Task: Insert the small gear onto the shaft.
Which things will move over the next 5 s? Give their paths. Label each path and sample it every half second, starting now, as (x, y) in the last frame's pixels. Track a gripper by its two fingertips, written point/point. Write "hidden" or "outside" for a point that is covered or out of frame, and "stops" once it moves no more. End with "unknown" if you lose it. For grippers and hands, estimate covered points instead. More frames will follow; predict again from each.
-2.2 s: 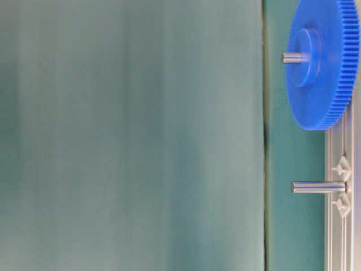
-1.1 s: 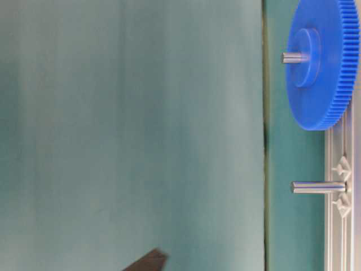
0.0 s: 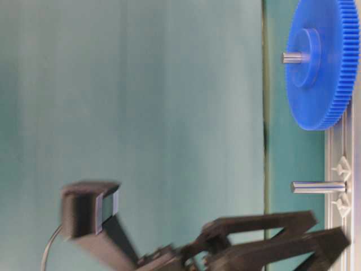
small blue gear: hidden hidden hidden hidden hidden hidden hidden hidden (278, 223) (230, 192) (214, 183)
black robot gripper: (346, 237)/(314, 218) outside outside outside outside outside outside outside (273, 227)/(257, 213) (223, 193)/(213, 184) (207, 182)/(201, 180)

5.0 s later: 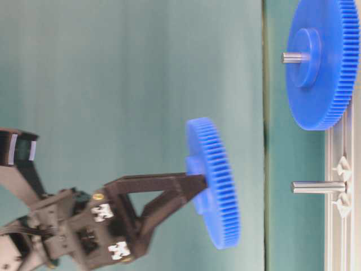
small blue gear: (213, 183) (244, 184) (274, 186) (293, 188) (293, 189) (293, 189) (308, 189) (332, 188) stops
black robot gripper: (206, 182)/(200, 180) (239, 182)/(230, 179) (271, 181)/(260, 179) (291, 183)/(278, 180) (290, 187)/(277, 184) (280, 186)/(270, 183) (277, 180)/(274, 177) (270, 183)/(267, 180) (197, 193)/(193, 189) (164, 230)/(162, 218) (162, 249)/(158, 240)

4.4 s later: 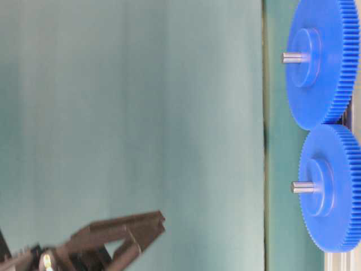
black robot gripper: (164, 228)/(162, 216) (162, 246)/(158, 237) (160, 265)/(154, 259) (151, 270)/(147, 269) outside outside outside outside outside outside outside

